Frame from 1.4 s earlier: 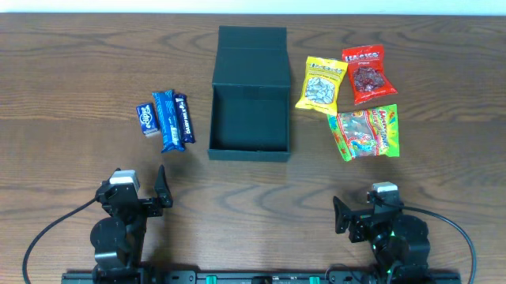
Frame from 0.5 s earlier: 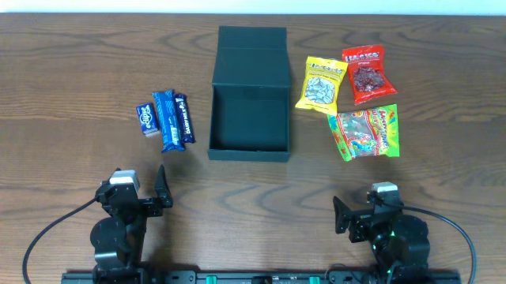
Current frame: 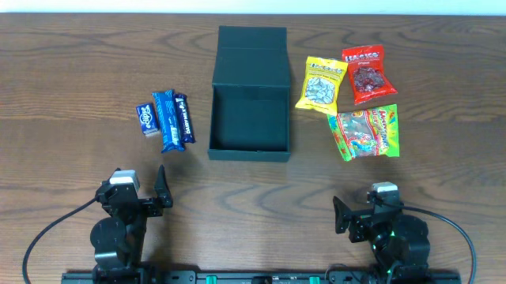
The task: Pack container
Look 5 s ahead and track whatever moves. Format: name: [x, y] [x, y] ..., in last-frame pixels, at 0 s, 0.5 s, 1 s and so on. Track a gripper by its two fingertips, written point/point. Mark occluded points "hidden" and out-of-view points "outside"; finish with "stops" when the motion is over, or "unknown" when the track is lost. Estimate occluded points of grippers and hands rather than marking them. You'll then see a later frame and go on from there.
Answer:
right gripper: [335, 197]/[371, 193] [335, 197]/[371, 193] [335, 197]/[371, 193] [335, 197]/[371, 193] [335, 197]/[371, 193] [335, 197]/[371, 193] [335, 197]/[371, 193] [335, 197]/[371, 193] [332, 186]/[365, 184] [343, 159]/[355, 157] [357, 122]/[360, 106]

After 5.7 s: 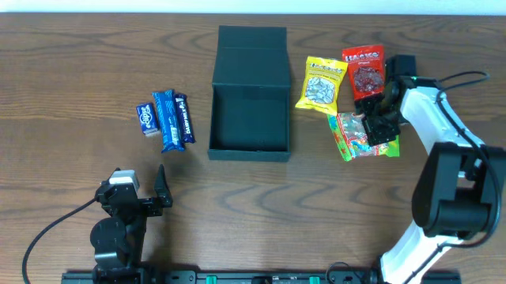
green Haribo gummy bag: [364, 133] [366, 131] [368, 138] [328, 98] [257, 93] [253, 117] [252, 122] [249, 123] [242, 123] stops
left gripper: [118, 169]/[162, 166] [118, 169]/[162, 166] [118, 169]/[162, 166] [118, 169]/[162, 166] [118, 169]/[162, 166] [118, 169]/[162, 166] [118, 169]/[162, 166] [118, 169]/[162, 166] [118, 169]/[162, 166] [118, 157]/[163, 155] [119, 129]/[164, 128]
right gripper: [370, 140]/[360, 105] [367, 133]/[361, 112] [364, 135]/[359, 123] [329, 112]/[335, 94] [267, 108]/[267, 89] [265, 109]/[266, 87] [260, 123]/[261, 104] [250, 130]/[251, 112] [241, 134]/[241, 116] [257, 126]/[257, 106] [300, 105]/[300, 80]

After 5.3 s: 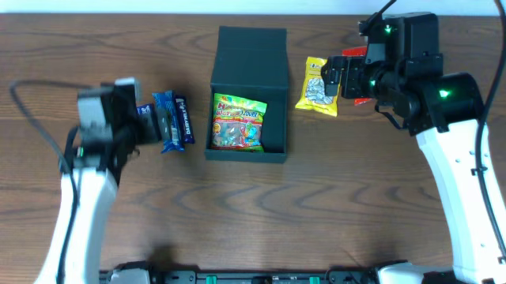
long bright blue snack pack: [168, 121] [168, 121] [168, 121] [168, 120] [168, 120] [167, 115] [172, 106] [207, 112] [242, 119] [270, 124] [270, 124]
left gripper: [120, 112]/[164, 112] [137, 114]/[173, 114] [150, 117]/[175, 116] [155, 119]/[175, 118] [158, 119]/[176, 118] [159, 114]/[176, 113] [164, 103]/[183, 103] [198, 101]/[223, 105] [233, 98]/[263, 107] [251, 92]/[285, 104] [200, 73]/[238, 79]
right gripper: [326, 92]/[326, 65] [327, 88]/[327, 60] [328, 84]/[328, 55] [330, 81]/[331, 52] [332, 79]/[333, 50] [339, 76]/[340, 46] [352, 71]/[356, 41] [371, 69]/[378, 39] [390, 68]/[401, 38] [396, 68]/[409, 39] [349, 79]/[359, 54]

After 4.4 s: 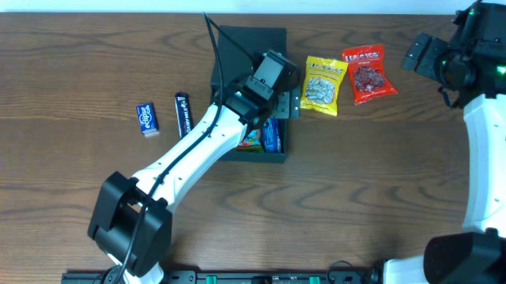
yellow Hacks candy bag: [321, 85] [321, 85] [321, 85] [305, 73] [258, 92] [229, 108] [237, 113] [238, 114] [239, 113] [238, 113] [237, 108]
left gripper: [261, 96]/[295, 109] [210, 77]/[248, 84] [159, 58]/[201, 59] [125, 49]/[168, 47] [105, 45]/[148, 42] [103, 44]/[146, 42] [103, 44]/[146, 42] [106, 47]/[146, 45] [111, 50]/[145, 49] [166, 90]/[177, 89] [199, 109]/[204, 106]
right gripper: [405, 66]/[419, 36] [358, 77]/[369, 51] [312, 87]/[318, 66] [292, 80]/[295, 62] [253, 99]/[258, 85] [227, 113]/[235, 103] [232, 116]/[240, 107] [235, 114]/[242, 105] [236, 110]/[243, 103] [239, 124]/[243, 119] [233, 117]/[238, 111]

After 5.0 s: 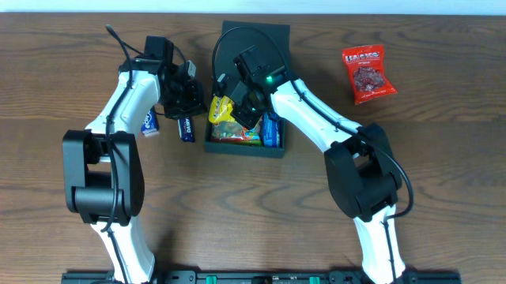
green Haribo gummy bag: [237, 117] [239, 114] [241, 112] [244, 110] stops
long bright blue snack pack: [270, 119] [271, 116] [274, 114] [277, 111] stops
yellow Hacks candy bag: [237, 108] [239, 105] [242, 103] [245, 102] stops
red Hacks candy bag: [368, 74] [368, 74] [368, 74] [368, 74] [368, 74] [367, 73] [362, 67] [283, 71] [251, 79] [248, 85] [246, 90]
dark green box with hinged lid: [249, 89] [251, 86] [253, 84] [255, 82] stops
left gripper: [199, 109]/[204, 106] [202, 112]/[206, 110] [204, 116]/[209, 114] [207, 120]/[211, 118] [209, 124]/[213, 121] [209, 124]/[213, 121] [206, 123]/[210, 120] [172, 105]/[176, 102] [164, 101]/[168, 98] stops
right gripper: [233, 117]/[238, 111] [236, 109]/[241, 103] [264, 97]/[265, 86] [291, 86]/[288, 68] [319, 77]/[313, 55] [346, 82]/[345, 60] [351, 78]/[351, 58] [284, 80]/[285, 66] [255, 84]/[257, 73] [251, 88]/[255, 77] [247, 92]/[253, 82]

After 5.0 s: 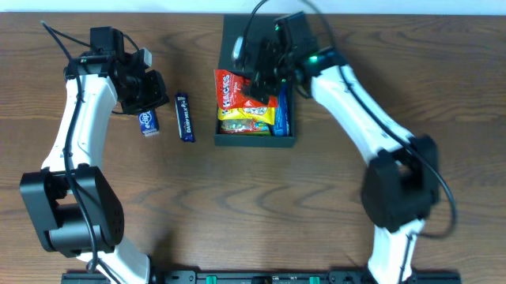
small blue Eclipse mint tin: [147, 119] [147, 119] [147, 119] [147, 119] [147, 119] [147, 119] [147, 119] [147, 119] [146, 120] [145, 124] [180, 112]
left gripper: [164, 101]/[168, 98] [164, 101]/[168, 98] [164, 101]/[168, 98] [164, 101]/[168, 98] [164, 101]/[168, 98] [160, 97]/[167, 95] [160, 99]/[182, 96] [138, 112]/[163, 106] [132, 117]/[155, 112] [134, 119]/[155, 116] [170, 105]/[191, 106]
right gripper: [247, 92]/[253, 82] [255, 86]/[258, 80] [244, 93]/[247, 88] [232, 93]/[235, 88] [227, 91]/[231, 87] [266, 56]/[266, 51] [317, 46]/[317, 42] [319, 47]/[319, 44] [319, 48]/[319, 44] [321, 48]/[321, 44] [328, 47]/[328, 43]

